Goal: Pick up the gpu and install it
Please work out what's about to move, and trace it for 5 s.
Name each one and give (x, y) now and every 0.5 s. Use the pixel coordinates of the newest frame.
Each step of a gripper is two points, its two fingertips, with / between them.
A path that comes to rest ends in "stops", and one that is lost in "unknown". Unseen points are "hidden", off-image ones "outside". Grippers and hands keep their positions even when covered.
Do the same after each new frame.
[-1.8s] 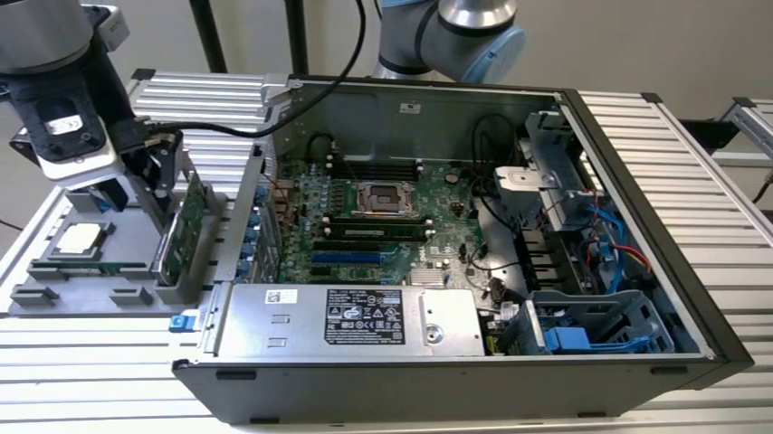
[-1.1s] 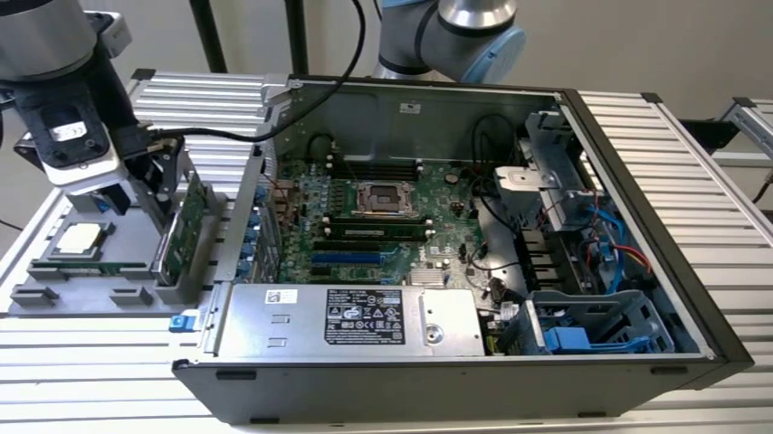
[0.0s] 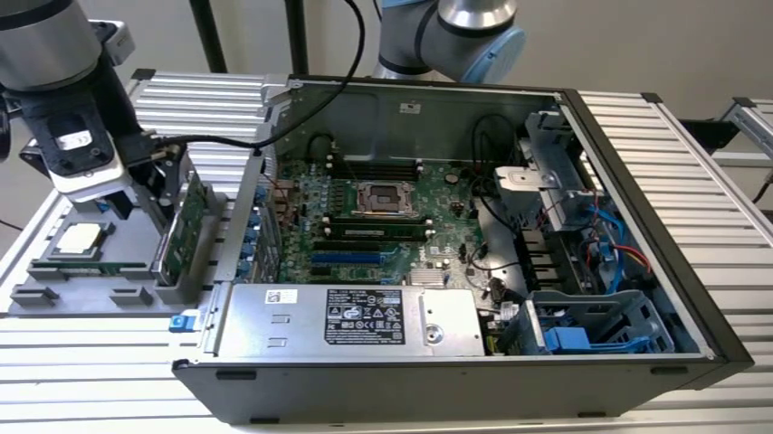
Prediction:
gripper: (185, 209)/(103, 207) (186, 211)/(105, 209) (187, 213)/(106, 210) (187, 214)/(107, 212) (188, 215)/(108, 213) (189, 217)/(110, 215) (190, 219)/(111, 217) (191, 220)/(113, 218) (192, 222)/(114, 220) stops

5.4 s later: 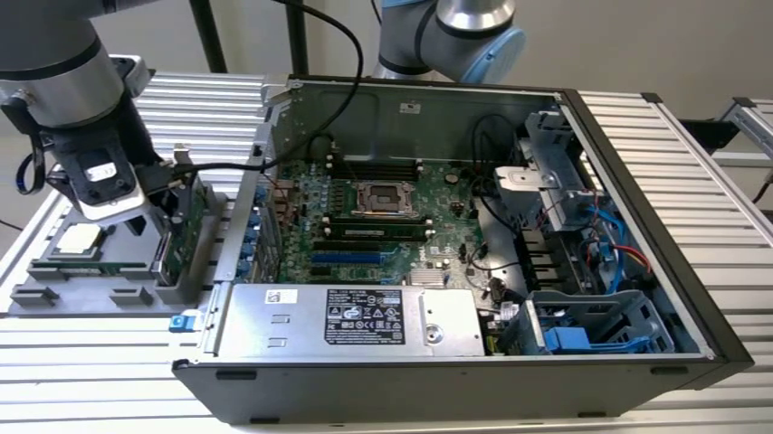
gripper: (195, 226)/(119, 224) (196, 226)/(120, 224) (197, 226)/(122, 224) (198, 226)/(124, 224) (200, 227)/(126, 225) (201, 227)/(128, 225) (204, 228)/(131, 226) (205, 229)/(133, 227) stops

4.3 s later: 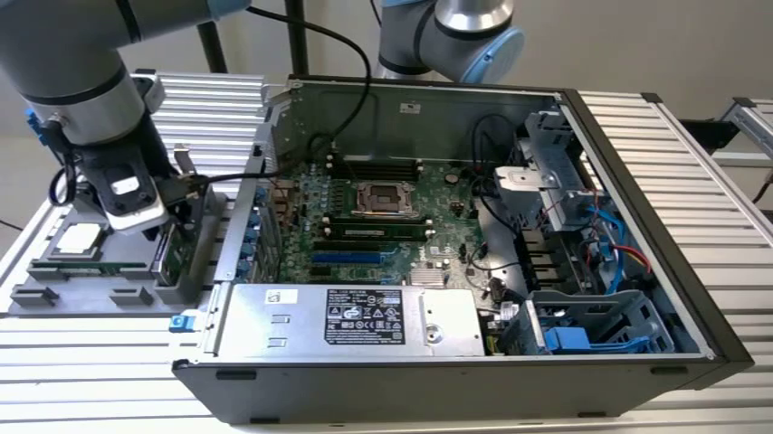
gripper: (206, 231)/(135, 229) (206, 232)/(135, 230) (207, 233)/(136, 231) (207, 234)/(136, 232) (207, 234)/(136, 232) (207, 234)/(136, 232) (183, 239)/(168, 239) stops

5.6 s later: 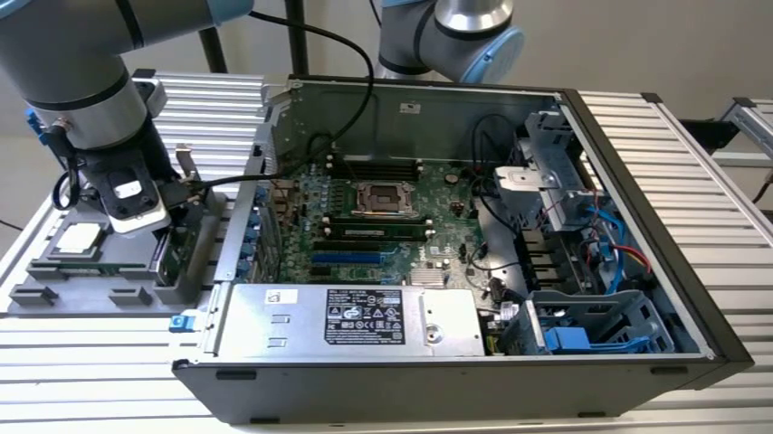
green graphics card: (180, 230) (180, 230) (179, 229) (179, 228) (178, 227) (176, 225) (175, 224) (175, 222) stops
gripper: (183, 240)/(168, 239) (183, 240)/(168, 239) (183, 238)/(168, 238) (182, 237)/(167, 237) (181, 235)/(166, 235) (180, 234)/(165, 233) (179, 232)/(164, 232) (179, 230)/(163, 230) stops

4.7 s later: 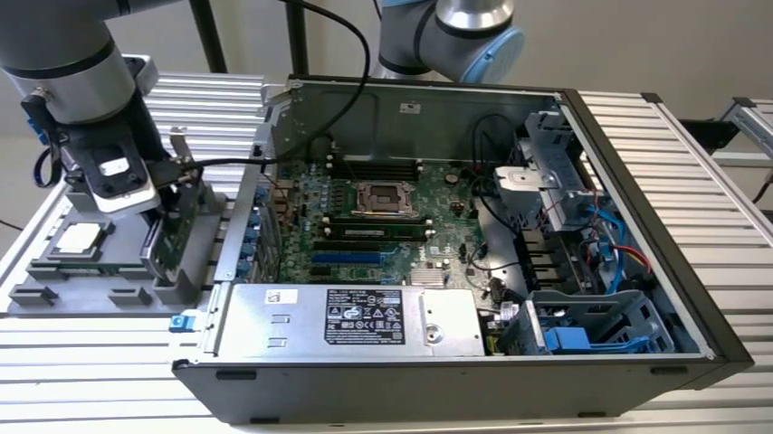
green graphics card: (172, 218) (171, 217) (170, 216) (169, 214) (168, 212) (167, 211) (166, 209) (165, 208) stops
gripper: (176, 226)/(161, 226) (175, 225)/(160, 224) (175, 223)/(159, 223) (174, 221)/(158, 221) (173, 219)/(157, 219) (172, 218)/(156, 217) (171, 216)/(155, 216) (170, 214)/(154, 214) stops

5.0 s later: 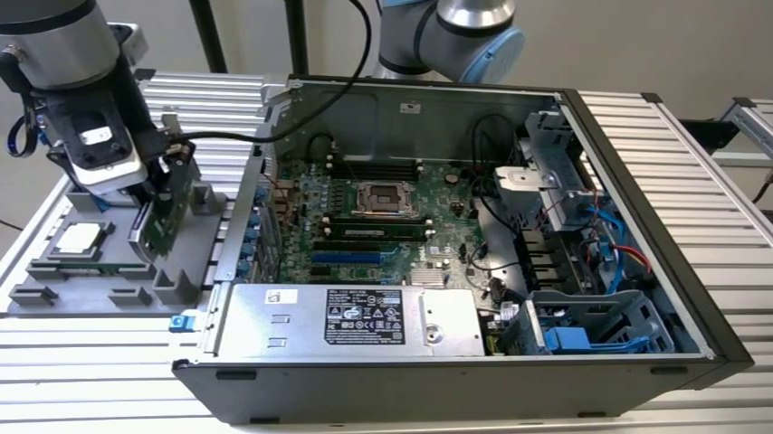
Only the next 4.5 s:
green graphics card: (162, 203) (161, 201) (160, 199) (159, 198) (158, 196) (157, 194) (156, 192) stops
gripper: (168, 209)/(151, 209) (167, 207)/(150, 207) (166, 205)/(149, 205) (165, 203)/(148, 203) (163, 201)/(147, 201) (163, 200)/(146, 199) (162, 198)/(145, 198) stops

